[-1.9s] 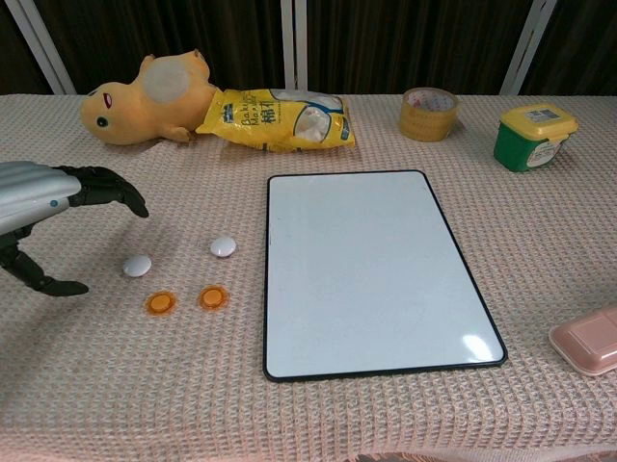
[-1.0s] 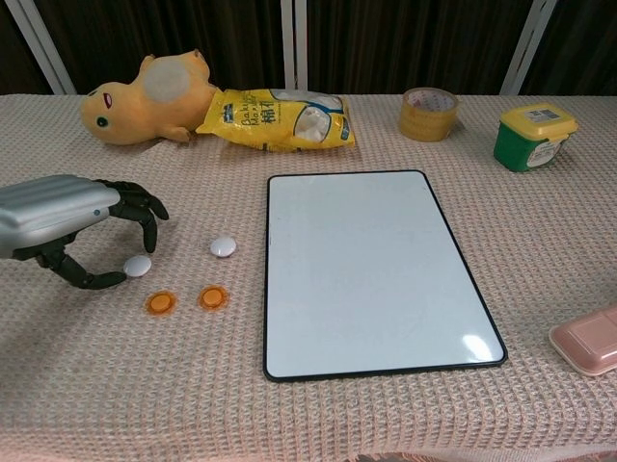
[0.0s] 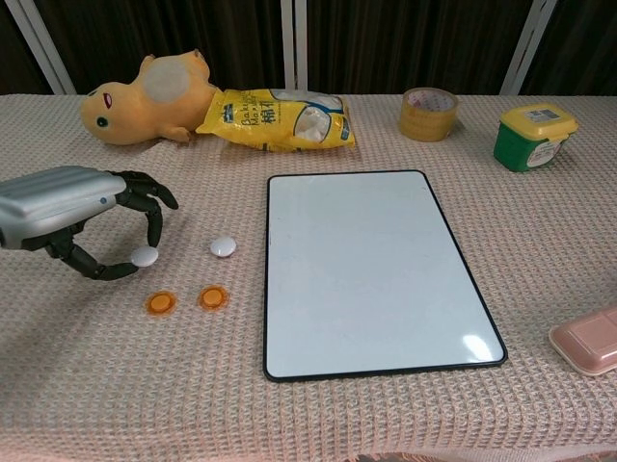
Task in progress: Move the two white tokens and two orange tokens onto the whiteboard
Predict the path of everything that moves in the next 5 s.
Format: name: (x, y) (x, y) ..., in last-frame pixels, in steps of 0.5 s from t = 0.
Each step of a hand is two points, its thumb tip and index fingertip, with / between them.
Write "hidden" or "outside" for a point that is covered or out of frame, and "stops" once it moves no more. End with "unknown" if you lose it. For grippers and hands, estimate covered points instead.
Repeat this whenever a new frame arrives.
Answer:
white round token: (145, 256) (221, 214) (333, 202) (344, 213) (350, 218) stops
white round token: (223, 246) (223, 246) (223, 246) (223, 246) (223, 246) (223, 246) (223, 246) (223, 246) (223, 246) (241, 234) (280, 220)
five-fingered robot hand: (136, 267)/(153, 245) (211, 224)/(230, 203) (324, 211)/(339, 193) (320, 211)/(353, 176) (255, 211)/(288, 175) (199, 236)/(226, 205) (202, 257)/(226, 231) (215, 257)/(234, 240) (216, 257)/(235, 239) (235, 245)/(253, 226) (273, 230)/(290, 212)

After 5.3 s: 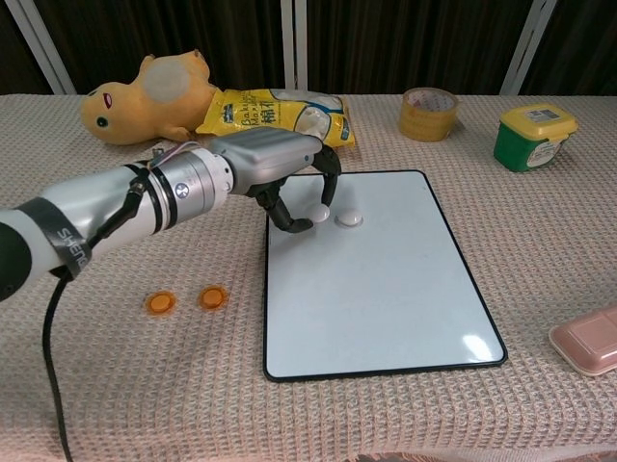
five-fingered robot hand: (310, 222)/(326, 204) (312, 224)/(326, 206) (315, 226)/(327, 208) (317, 226)/(330, 208) (316, 226)/(330, 207) (316, 227)/(329, 209) (319, 228)/(341, 203) (296, 217)/(325, 184) (170, 223)/(205, 184) (113, 288)/(153, 241) (122, 321)/(159, 277)

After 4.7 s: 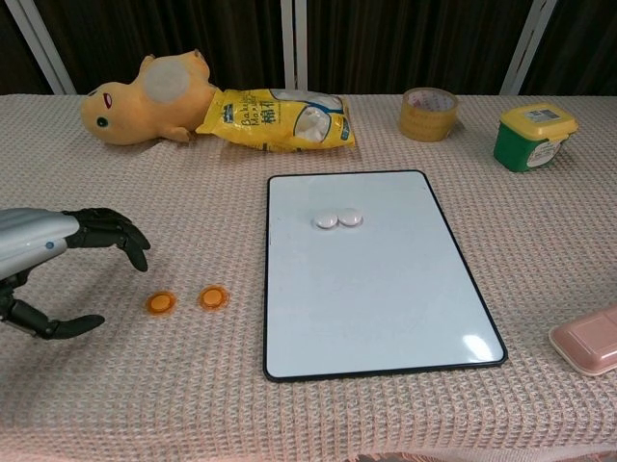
orange round token: (160, 303) (160, 303) (160, 303) (159, 306) (158, 309) (160, 311) (163, 301) (238, 247) (351, 232) (363, 248) (370, 258)
five-fingered robot hand: (102, 319)/(144, 269) (135, 322)/(169, 282) (142, 317)/(170, 286) (144, 315)/(167, 291) (144, 317)/(166, 295) (149, 322)/(175, 297) (155, 313)/(178, 290) (229, 261)/(252, 237) (340, 242)/(361, 217) (331, 242)/(362, 206) (279, 252)/(313, 217)

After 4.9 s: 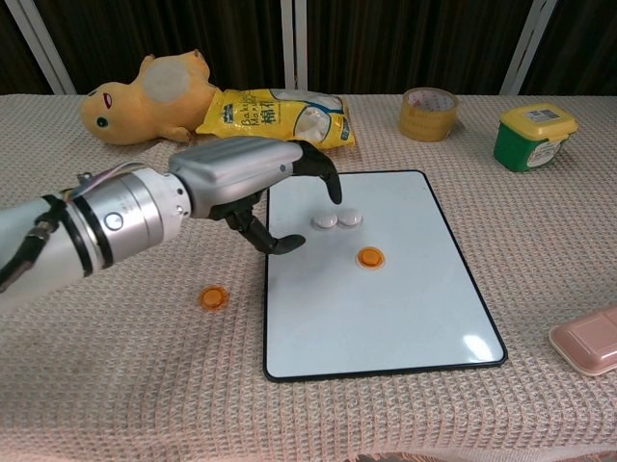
orange round token: (213, 297) (213, 297) (213, 297) (213, 297) (213, 297) (214, 296) (230, 286) (297, 263) (339, 260) stops
five-fingered robot hand: (304, 239)/(337, 202) (182, 307)/(216, 278) (185, 310)/(217, 282) (196, 312)/(224, 286) (204, 313)/(229, 289) (204, 310)/(227, 286) (221, 299)/(243, 276) (287, 275)/(309, 255) (331, 270)/(349, 252) (338, 272)/(354, 253) (337, 271)/(352, 252)

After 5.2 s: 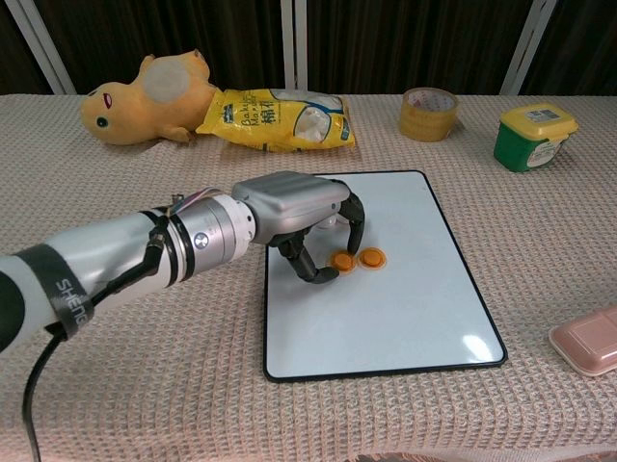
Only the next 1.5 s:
five-fingered robot hand: (336, 271)/(352, 252) (335, 273)/(355, 254) (330, 242)/(355, 216) outside

